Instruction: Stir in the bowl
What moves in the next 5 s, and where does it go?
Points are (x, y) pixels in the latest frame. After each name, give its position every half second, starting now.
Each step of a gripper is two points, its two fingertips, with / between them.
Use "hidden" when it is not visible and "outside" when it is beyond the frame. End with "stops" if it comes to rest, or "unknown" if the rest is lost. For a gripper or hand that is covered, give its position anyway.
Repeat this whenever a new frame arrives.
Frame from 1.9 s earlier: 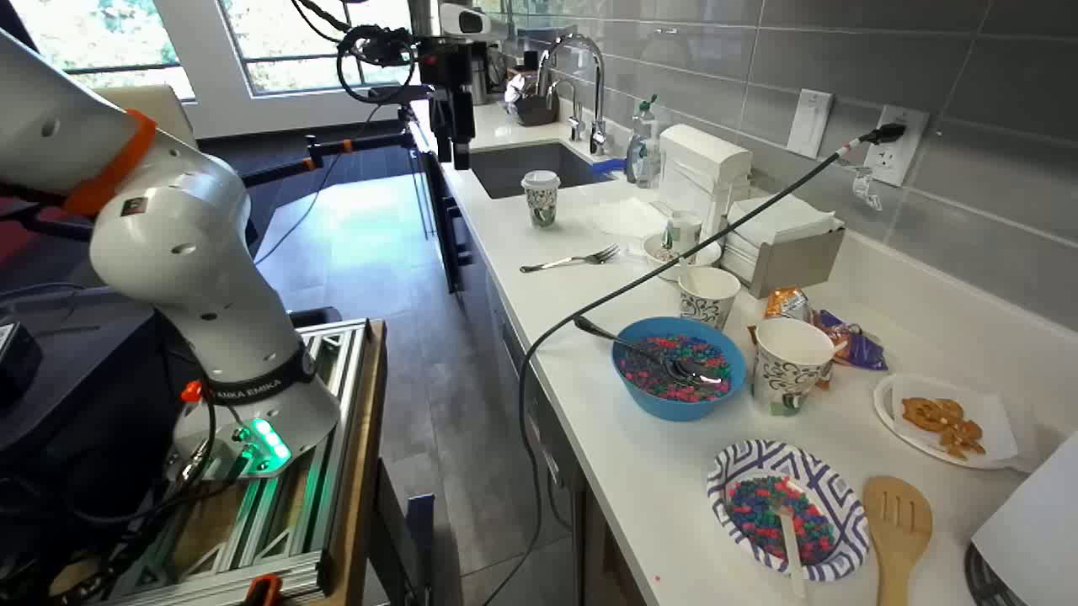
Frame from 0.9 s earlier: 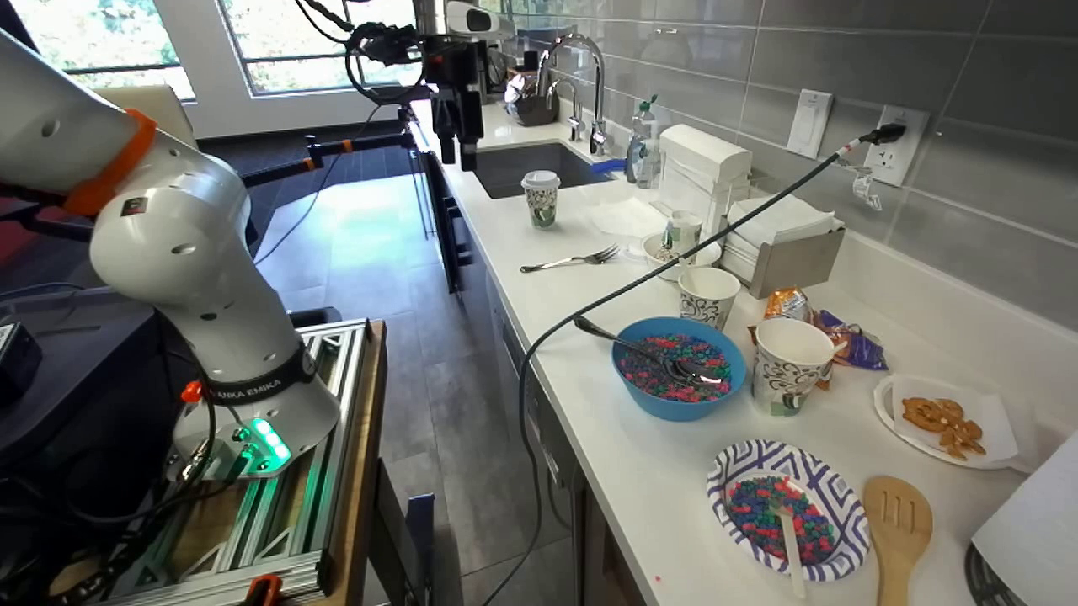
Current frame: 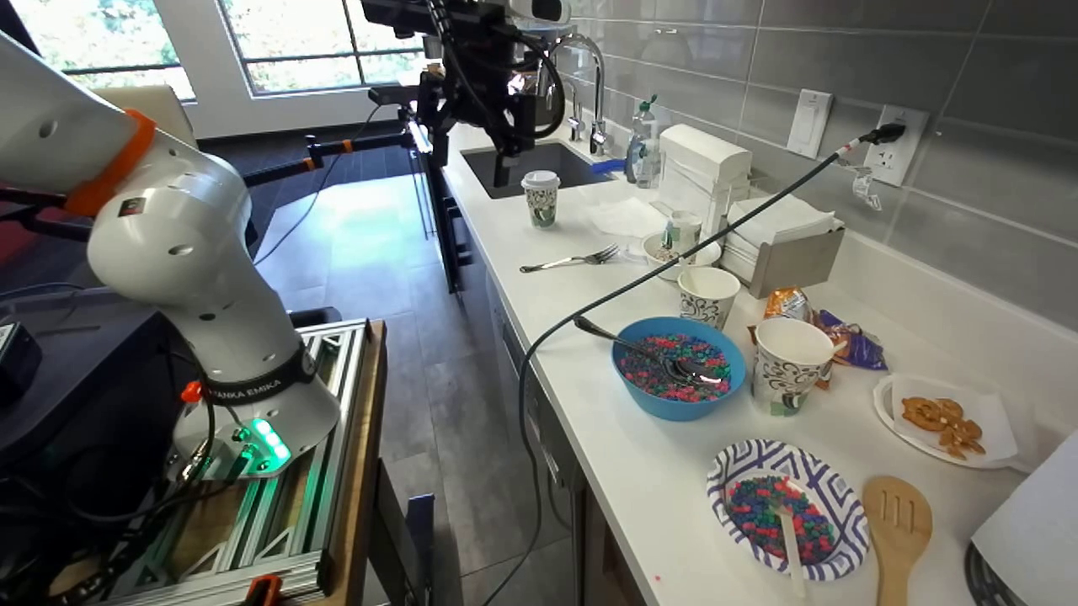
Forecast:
gripper: (499, 188)/(443, 169) (499, 187)/(442, 169) (513, 198)/(450, 177) (605, 255)/(506, 240) (728, 398)/(612, 374) (737, 405)/(620, 380) (759, 409)/(641, 384) (814, 464)/(699, 434) (827, 508)/(714, 472) (834, 504)/(721, 470) (838, 515)/(733, 492)

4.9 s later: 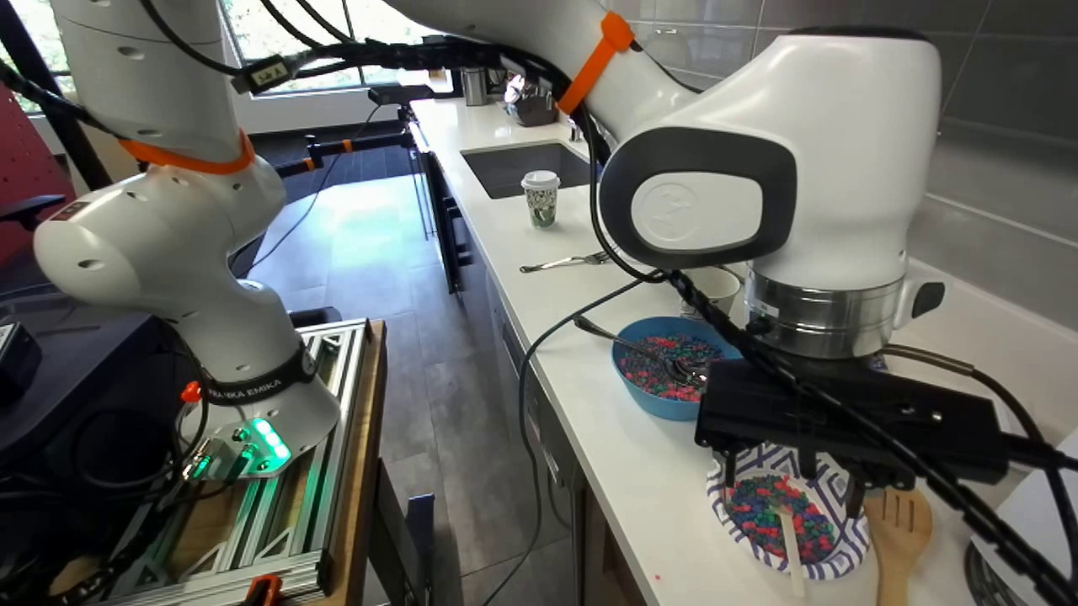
white plastic fork: (790, 540) (790, 540) (790, 540) (790, 540) (793, 542) (799, 544) (811, 543) (822, 541) (819, 530) (819, 515) (824, 440)
gripper: (845, 509)/(733, 483) (818, 528)/(740, 514) (821, 529)/(746, 520) (818, 536)/(756, 529) (809, 552)/(770, 547) (798, 547)/(786, 546) (809, 540)/(796, 539) (826, 549)/(812, 549) (830, 545)/(815, 546) (841, 528)/(828, 531) (821, 459)/(808, 461)

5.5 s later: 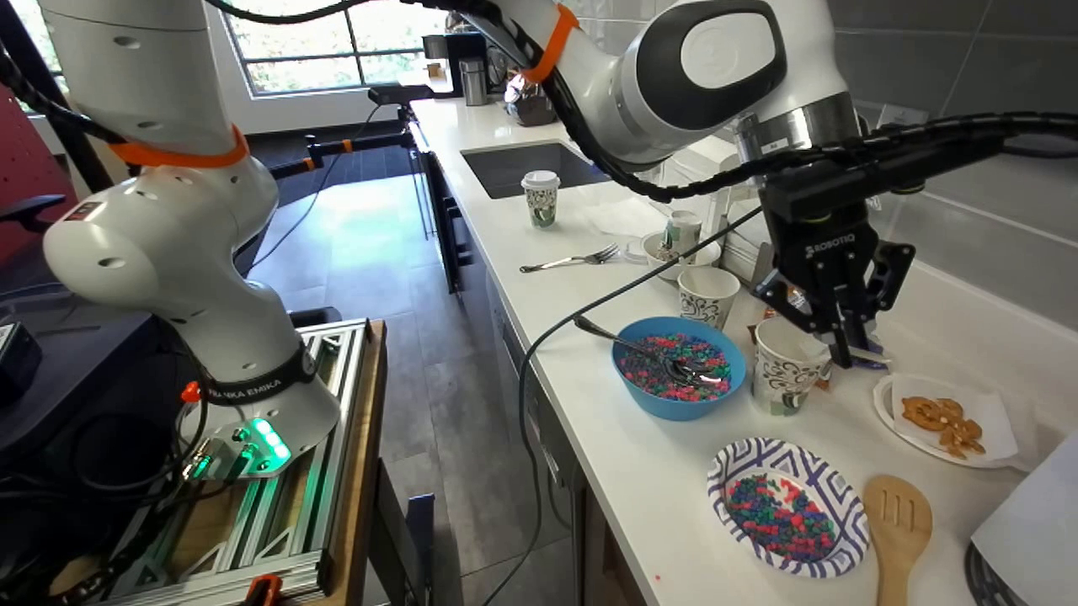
white plastic fork: (832, 345) (827, 324) (819, 318) (819, 315) (813, 311) (821, 314) (821, 324) (815, 338) (809, 351) stops
gripper: (860, 361)/(847, 365) (843, 333)/(832, 337) (835, 328)/(824, 332) (835, 328)/(824, 332) (832, 317)/(821, 320) (842, 323)/(832, 326) (849, 340)/(840, 343) (842, 347)/(833, 350) (848, 341)/(822, 348) (856, 314)/(793, 329) (888, 273)/(799, 291)

